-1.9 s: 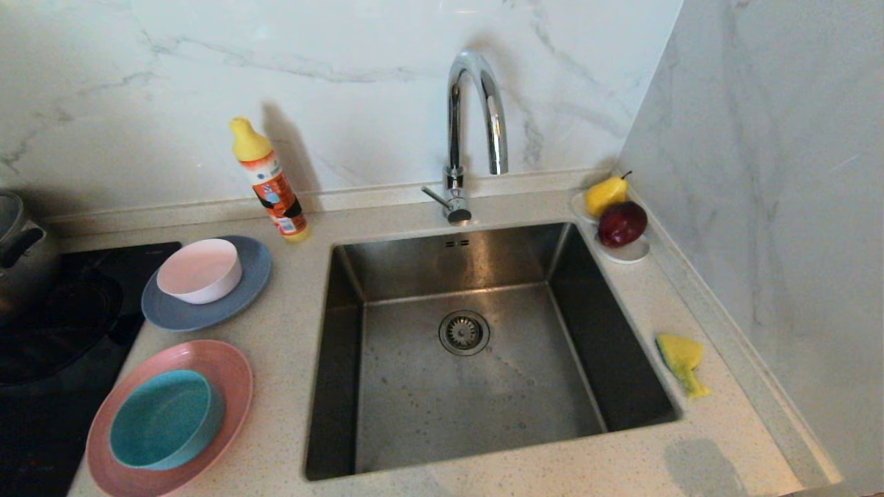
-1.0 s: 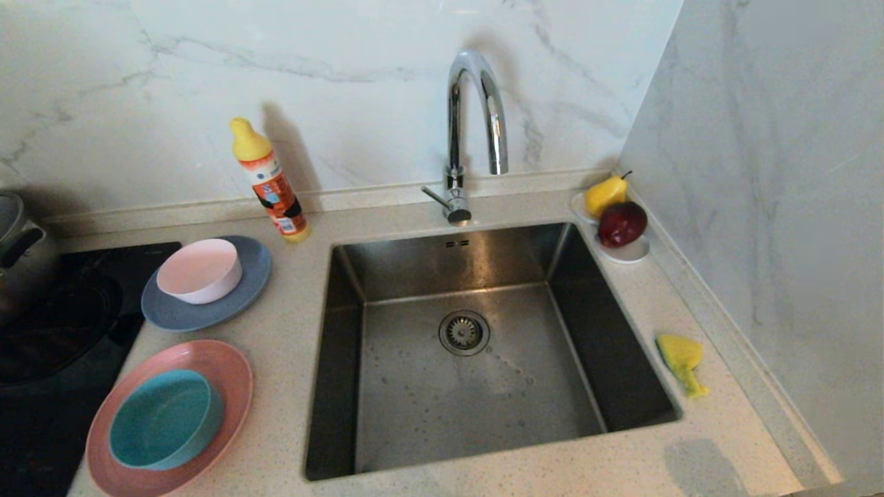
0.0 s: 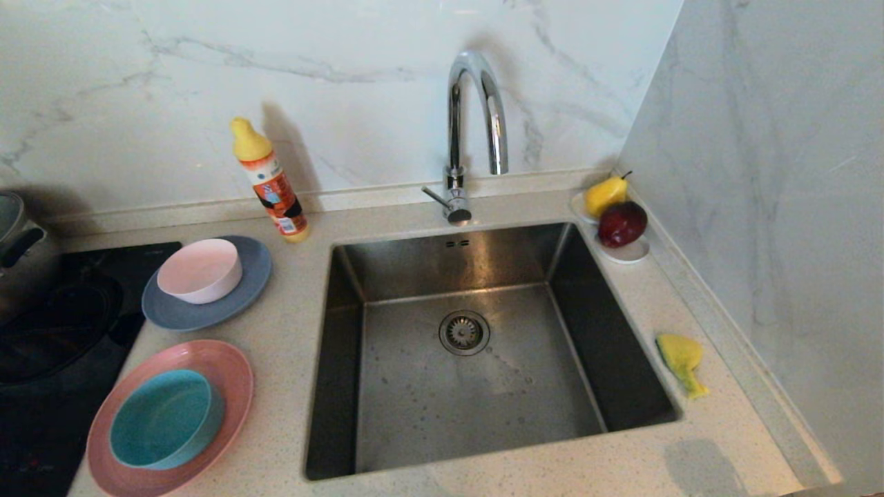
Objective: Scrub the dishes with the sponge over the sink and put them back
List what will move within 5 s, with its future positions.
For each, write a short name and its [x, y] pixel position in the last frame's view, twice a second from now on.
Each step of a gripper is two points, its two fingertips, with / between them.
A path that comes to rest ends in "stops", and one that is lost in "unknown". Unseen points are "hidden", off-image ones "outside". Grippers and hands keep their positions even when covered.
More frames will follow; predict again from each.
robot's left gripper: outside [40, 342]/[41, 342] [199, 249]/[200, 249] [231, 255]/[250, 254] [236, 233]/[282, 228] [244, 219]/[298, 213] [250, 214]/[304, 207] [255, 211]/[309, 203] [261, 208]/[314, 200] [264, 208]/[310, 200] [275, 204]/[300, 200]

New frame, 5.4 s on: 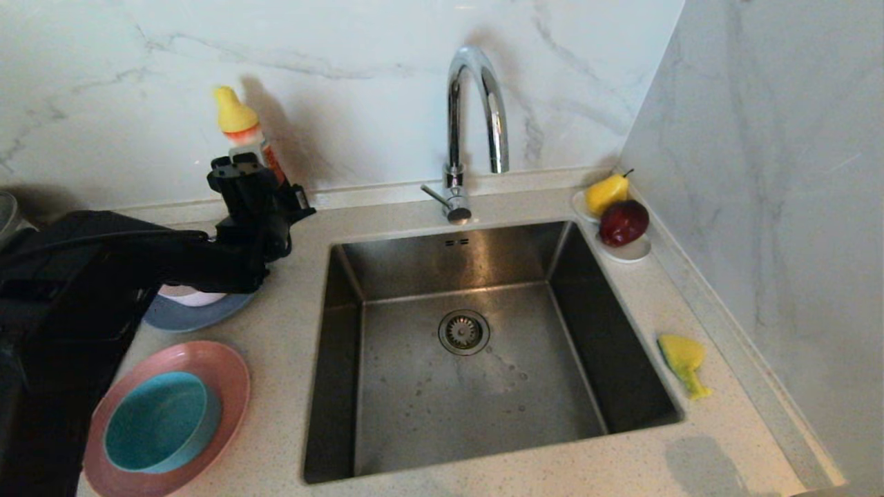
yellow dish soap bottle: [261, 159] [227, 94] [193, 35] [166, 6] [250, 17] [359, 18] [512, 30] [682, 80] [727, 169] [703, 265] [670, 325]
robot's left gripper: [263, 191]/[289, 186] [235, 149]/[269, 145] [204, 85]/[255, 91] [186, 16]/[247, 28] [258, 29]/[318, 53] [357, 2]/[418, 37] [503, 25]/[563, 65] [593, 114]/[643, 155] [609, 209]/[645, 249] [603, 275]/[626, 313] [579, 317]/[593, 353]

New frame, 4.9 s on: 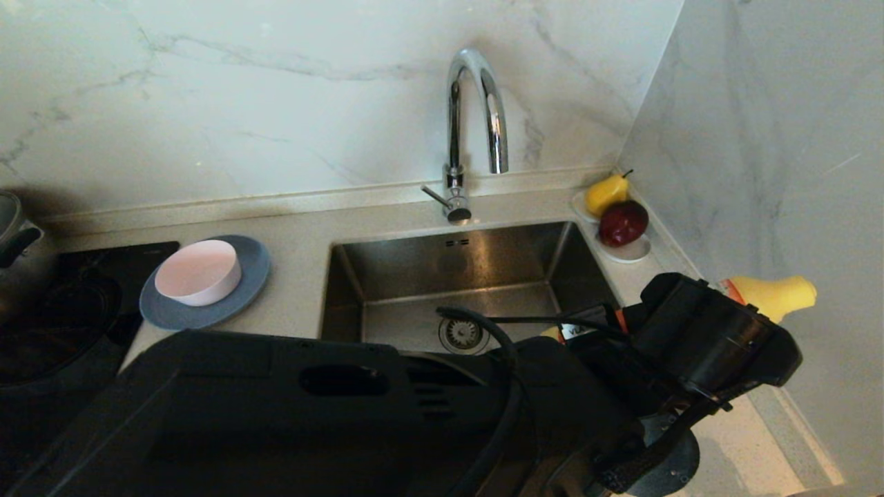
yellow dish soap bottle: [674, 318] [660, 344] [646, 371] [633, 387] [629, 397] [622, 400] [613, 399] stops
robot's left gripper: [583, 311]/[599, 348] [572, 332]/[583, 367] [568, 350]/[576, 384] [562, 360]/[566, 394] [561, 368]/[563, 401] [556, 370]/[558, 402] [549, 367]/[549, 399] [546, 360]/[547, 391] stops

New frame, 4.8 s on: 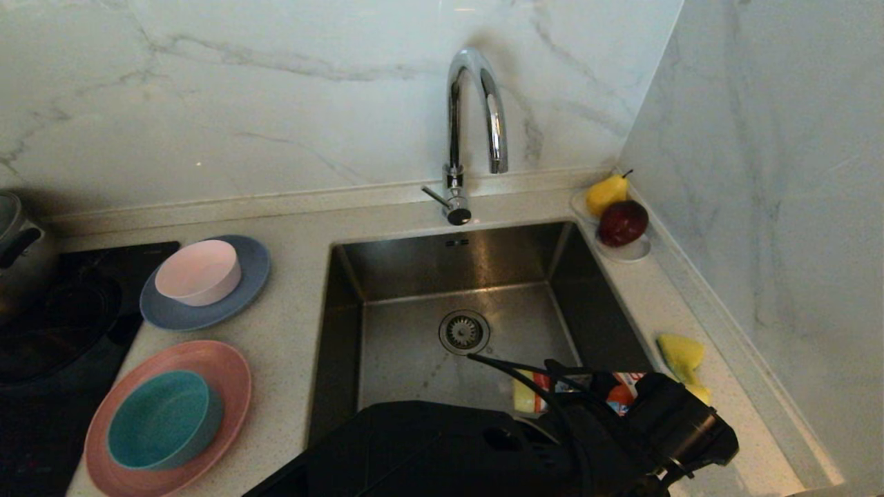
yellow dish soap bottle: [610, 396] [616, 386] [630, 361] [670, 296] [713, 138] [568, 34] [329, 4] [203, 29] [185, 78] [205, 135] [235, 165]
robot's left gripper: [548, 362]/[547, 394] [553, 355]/[553, 386] [555, 354]/[557, 385] [581, 296]/[597, 328] [634, 179]/[676, 210] [558, 14]/[623, 33] outside [166, 56]/[217, 52] [193, 144]/[234, 136] [213, 186]/[246, 177] [239, 213]/[268, 203]

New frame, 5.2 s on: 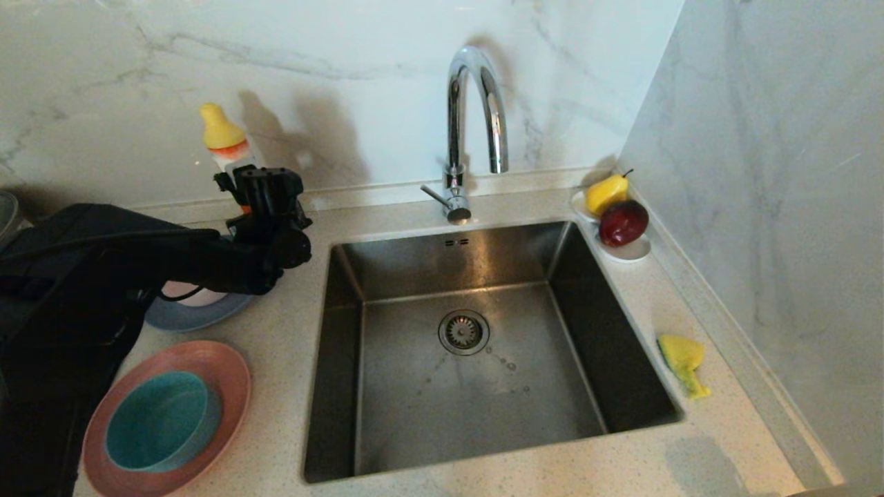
robot's left gripper: [245, 216]/[272, 207] [254, 217]/[280, 207] [254, 211]/[280, 202] [252, 214]/[278, 205] [248, 218]/[284, 205] [240, 214]/[287, 197] [215, 184]/[272, 162] [173, 132]/[241, 107] [106, 66]/[173, 44] [117, 30]/[119, 29] [240, 88]/[241, 88]

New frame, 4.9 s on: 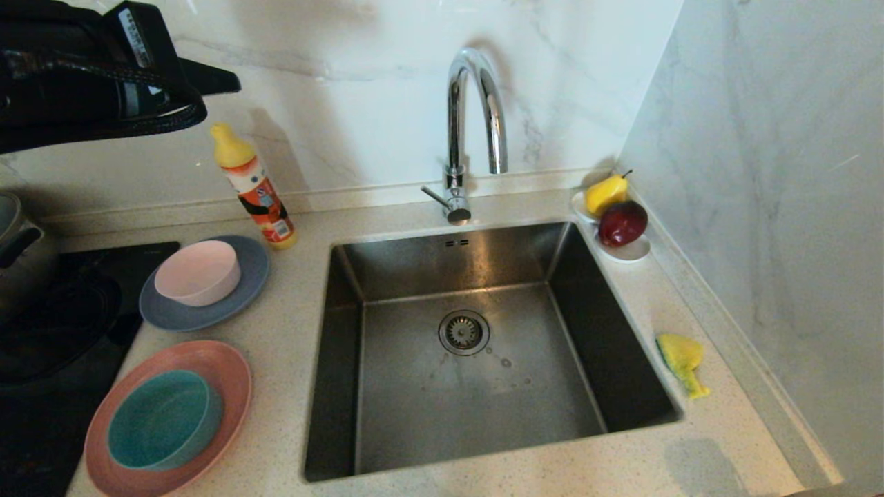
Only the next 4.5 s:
robot's left gripper: [230, 86]/[230, 85] [336, 137]/[336, 137] [392, 158]/[393, 158] [411, 175]/[412, 175] [414, 178]/[415, 178] [415, 180]/[416, 179] [415, 181]/[415, 181] [416, 182]/[417, 181] [419, 185]/[420, 185] [422, 202]/[423, 202]

